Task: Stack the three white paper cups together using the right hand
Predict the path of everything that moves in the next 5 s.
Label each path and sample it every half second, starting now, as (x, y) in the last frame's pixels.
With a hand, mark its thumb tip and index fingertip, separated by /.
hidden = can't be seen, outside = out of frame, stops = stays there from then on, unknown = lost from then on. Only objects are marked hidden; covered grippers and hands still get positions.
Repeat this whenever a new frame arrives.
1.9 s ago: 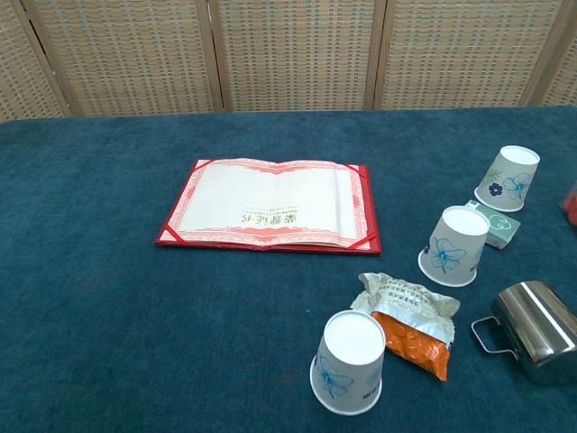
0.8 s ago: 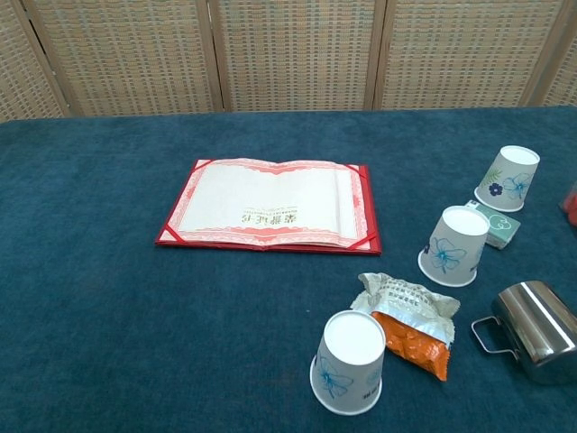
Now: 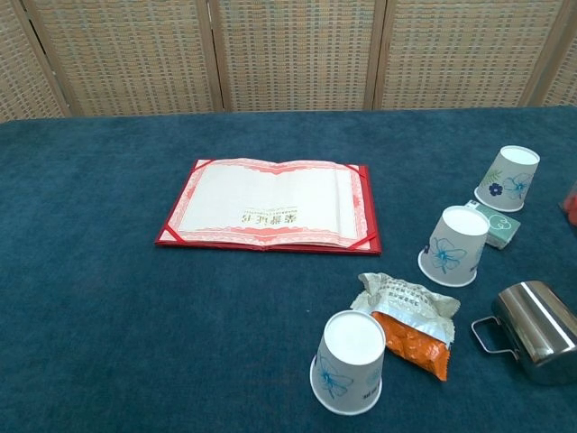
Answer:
white paper cup with blue flower: (348, 363) (348, 363) (348, 363) (348, 363) (348, 363) (348, 363) (348, 363) (348, 363) (351, 355) (359, 235) (431, 193)
five-fingered robot hand: outside (552, 314)/(487, 222) (473, 330)/(415, 239) (426, 342)/(373, 253) (401, 359)/(352, 271) (375, 371)/(329, 285) (372, 383)/(329, 299) (367, 393)/(325, 313) (364, 383)/(336, 317) (370, 259)/(345, 196) (439, 210)/(421, 158)

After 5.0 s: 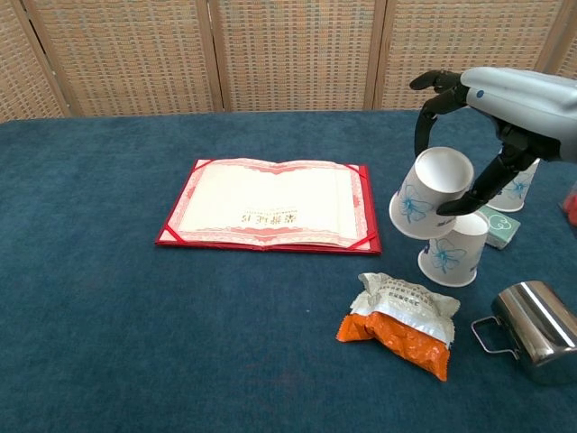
white paper cup with blue flower: (431, 193) (454, 198) (474, 195) (471, 211) (458, 240) stops
white paper cup with green leaf and flowers: (507, 180) (507, 180) (507, 180) (507, 180) (507, 180) (507, 180) (507, 180) (507, 180) (507, 180) (508, 181) (494, 151)
five-fingered robot hand: (439, 210)/(421, 158) (462, 214)/(443, 163) (481, 208)/(462, 160) (491, 210)/(466, 157) (495, 194)/(461, 122) (502, 162)/(473, 100) (515, 159)/(492, 107) (527, 167)/(507, 121) (527, 181)/(509, 140) (523, 188)/(510, 151) (511, 158)/(497, 118)

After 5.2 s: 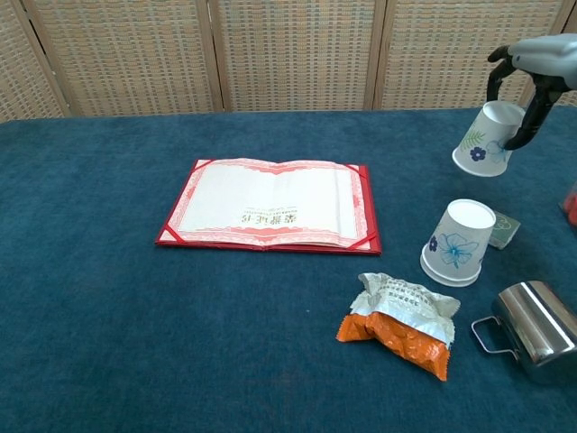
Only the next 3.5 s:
white paper cup with green leaf and flowers: (489, 139) (531, 106) (539, 150) (517, 178) (493, 192) (477, 210) (463, 231) (461, 235)
five-fingered robot hand: (506, 146)/(491, 105) (561, 118)/(540, 60) (567, 166)/(544, 107) (543, 189)/(517, 136) (519, 204)/(493, 151) (523, 218)/(490, 152) (561, 231)/(511, 131) outside

